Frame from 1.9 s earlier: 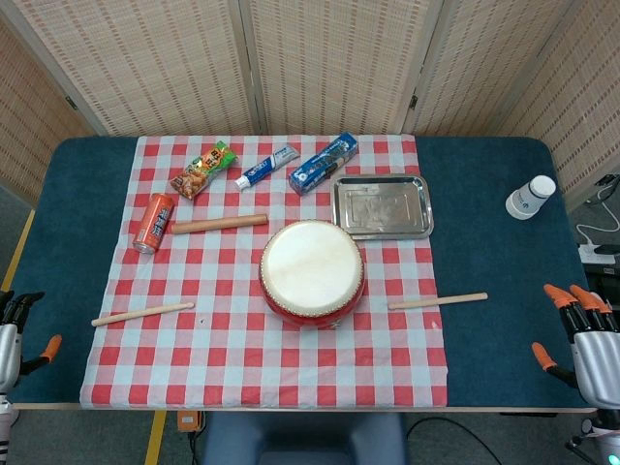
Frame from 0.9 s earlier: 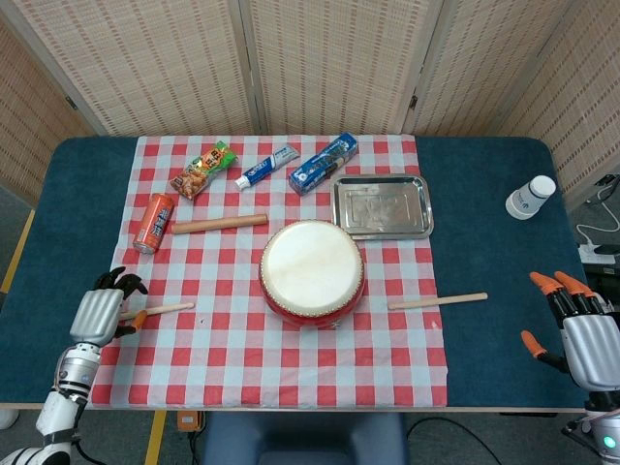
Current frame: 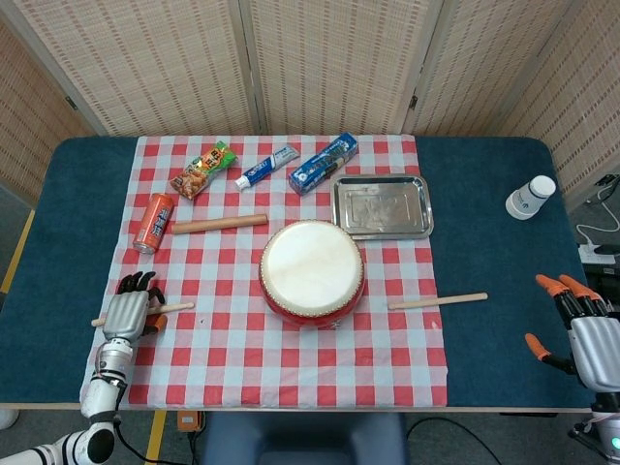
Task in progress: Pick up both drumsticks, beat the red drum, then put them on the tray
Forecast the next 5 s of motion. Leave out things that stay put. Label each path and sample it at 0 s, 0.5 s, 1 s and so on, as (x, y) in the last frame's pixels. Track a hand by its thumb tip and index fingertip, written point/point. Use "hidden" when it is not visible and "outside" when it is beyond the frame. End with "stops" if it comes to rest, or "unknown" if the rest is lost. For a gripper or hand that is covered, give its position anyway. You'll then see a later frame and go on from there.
wooden drumstick: (142, 314) (142, 314) (141, 307) (139, 303) (136, 305) (132, 314) (126, 318) (120, 325) (117, 332) (120, 337) (124, 338)
left robot hand: (164, 316)/(163, 302) (163, 313)/(164, 304) (155, 302)/(159, 295) (143, 294)/(153, 289) (134, 291)/(146, 289) (137, 296)/(140, 294) (129, 300)/(128, 298) (139, 316)/(129, 310) (149, 333)/(133, 324) (158, 346)/(140, 337) (159, 345)/(141, 342)

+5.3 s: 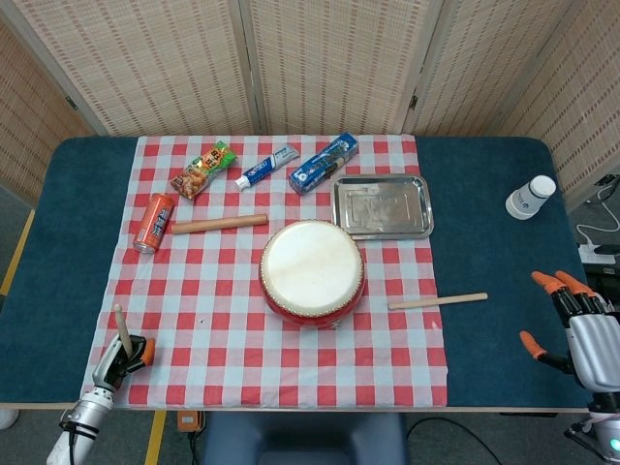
wooden drumstick: (126, 339) (132, 342) (135, 336) (140, 327) (138, 327) (137, 329) (133, 329) stops
wooden drumstick: (438, 301) (438, 301) (438, 301) (438, 301) (437, 301) (436, 300) (437, 302) (434, 297) (428, 286) (445, 289) (439, 288)
left robot hand: (152, 340)/(139, 343) (153, 340)/(141, 343) (144, 332)/(134, 330) (133, 320)/(128, 320) (130, 319)/(125, 320) (131, 320)/(126, 320) (127, 322)/(122, 321) stops
right robot hand: (521, 333)/(533, 274) (523, 335)/(535, 275) (499, 331)/(502, 290) (457, 320)/(455, 297) (429, 313)/(424, 294) (422, 309)/(418, 294) (421, 309)/(419, 297) (424, 299)/(420, 284) (429, 283)/(420, 260) (441, 278)/(424, 263) (421, 294)/(407, 276)

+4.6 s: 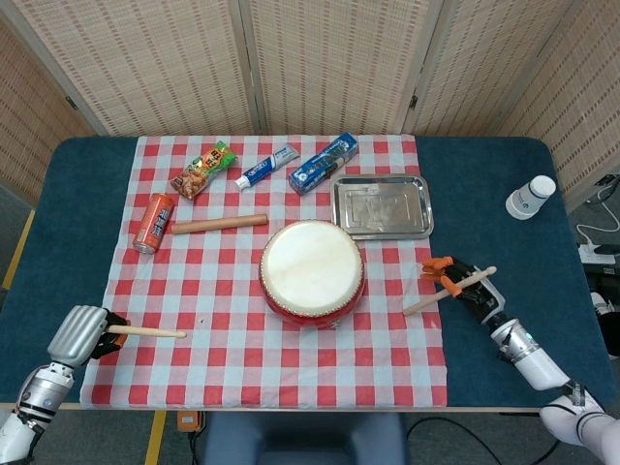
wooden drumstick: (133, 330) (130, 332) (130, 334) (129, 336) (128, 335) (127, 334) (133, 328) (165, 301) (204, 269) (233, 262) (240, 263)
wooden drumstick: (449, 292) (437, 287) (429, 286) (423, 289) (412, 294) (403, 300) (399, 299) (399, 260) (385, 240) (378, 241) (369, 243)
left robot hand: (129, 324)/(123, 323) (126, 325)/(121, 325) (127, 327)/(121, 327) (127, 328)/(121, 328) (126, 328)/(121, 328) (126, 327)/(120, 327) (130, 321)/(124, 320) (157, 294)/(153, 290) (193, 263)/(189, 258) (219, 257)/(215, 252) (227, 256)/(223, 251)
right robot hand: (443, 278)/(423, 264) (416, 297)/(402, 280) (398, 308)/(405, 295) (388, 314)/(411, 307) (387, 314)/(410, 309) (389, 312)/(405, 312) (393, 304)/(406, 307) (406, 264)/(418, 265) (391, 244)/(402, 246) (383, 245)/(394, 247) (377, 246)/(388, 248)

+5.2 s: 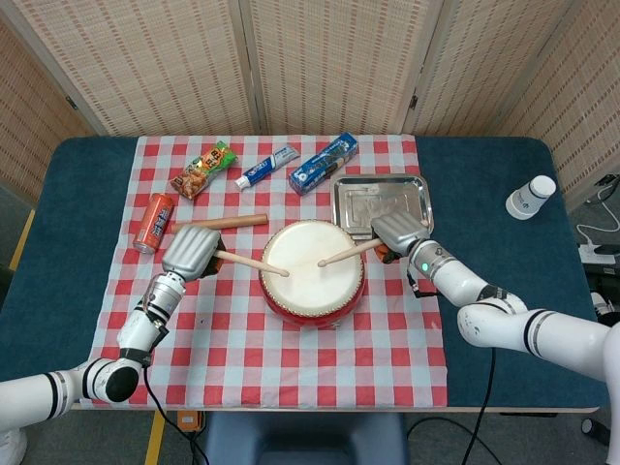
wooden drumstick: (238, 259) (239, 262) (248, 270) (248, 258) (245, 255) (252, 260) (247, 252) (245, 253) (256, 267) (227, 250) (208, 248)
wooden drumstick: (367, 246) (373, 248) (361, 236) (360, 241) (370, 250) (362, 239) (367, 245) (371, 246) (364, 233) (370, 230) (395, 211)
left robot hand: (225, 252)/(221, 247) (226, 256)/(222, 250) (233, 264)/(230, 258) (233, 251)/(230, 245) (231, 248)/(227, 243) (236, 253)/(232, 247) (231, 245)/(227, 240) (230, 246)/(225, 241) (238, 261)/(234, 255) (212, 244)/(209, 240) (197, 244)/(194, 239)
right robot hand: (376, 248)/(387, 250) (381, 251)/(391, 253) (371, 239)/(383, 240) (369, 244)/(380, 246) (379, 252)/(389, 254) (369, 242)/(381, 244) (374, 248)/(384, 250) (377, 249)/(388, 251) (371, 236)/(383, 238) (377, 234)/(388, 236) (399, 216)/(408, 216)

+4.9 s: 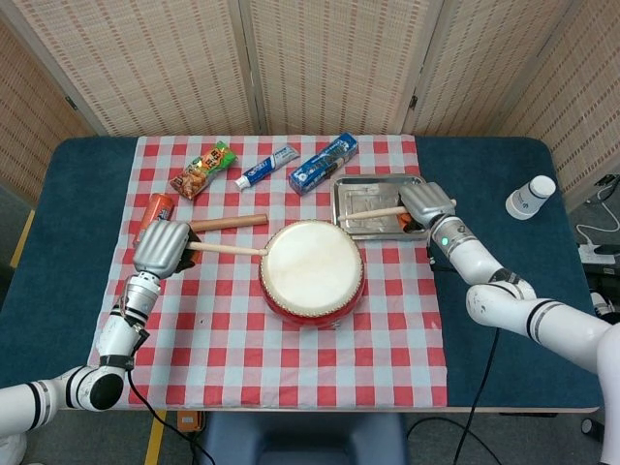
wooden drumstick: (211, 248) (197, 247) (188, 245) (185, 245) (200, 250) (228, 254) (251, 255) (259, 253) (264, 253) stops
wooden drumstick: (395, 211) (395, 208) (387, 215) (382, 212) stops
left robot hand: (201, 244)/(197, 239) (185, 243)/(181, 239) (176, 242)/(172, 238) (174, 242)/(170, 237) (186, 245)/(183, 240) (210, 247)/(206, 241) (231, 248)/(228, 242) (244, 249)/(241, 243) (254, 251)/(251, 243) (258, 253)/(253, 242) (257, 252)/(254, 234)
right robot hand: (399, 217)/(409, 218) (398, 214)/(404, 208) (393, 222)/(391, 206) (392, 226)/(387, 192) (389, 223)/(383, 180) (372, 248)/(354, 200) (335, 272)/(321, 233) (306, 270)/(299, 244) (286, 267)/(286, 253) (281, 263)/(287, 255) (282, 260)/(289, 253)

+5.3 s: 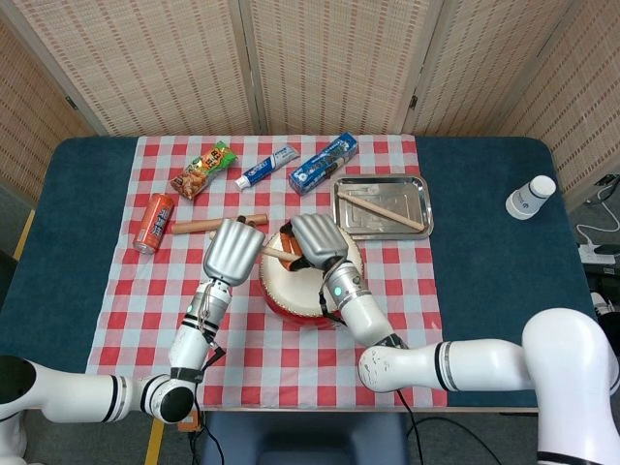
wooden drumstick: (263, 250) (271, 250) (291, 248) (298, 252) (339, 230) (373, 207) (381, 215) (384, 220) (387, 221) (390, 231) (390, 231)
left robot hand: (256, 253)/(254, 223) (256, 256)/(270, 210) (247, 254)/(266, 200) (226, 247)/(237, 189) (203, 247)/(208, 188) (182, 249)/(183, 189) (167, 251)/(164, 191) (160, 252)/(155, 191) (157, 251)/(150, 190) (141, 251)/(129, 190) (116, 252)/(101, 191)
right robot hand: (281, 260)/(289, 253) (293, 256)/(296, 247) (300, 253)/(307, 244) (326, 250)/(332, 240) (366, 231)/(371, 220) (398, 214)/(401, 200) (403, 221)/(404, 207) (400, 225)/(402, 208) (403, 220)/(409, 187) (409, 220)/(414, 173) (408, 224)/(408, 175)

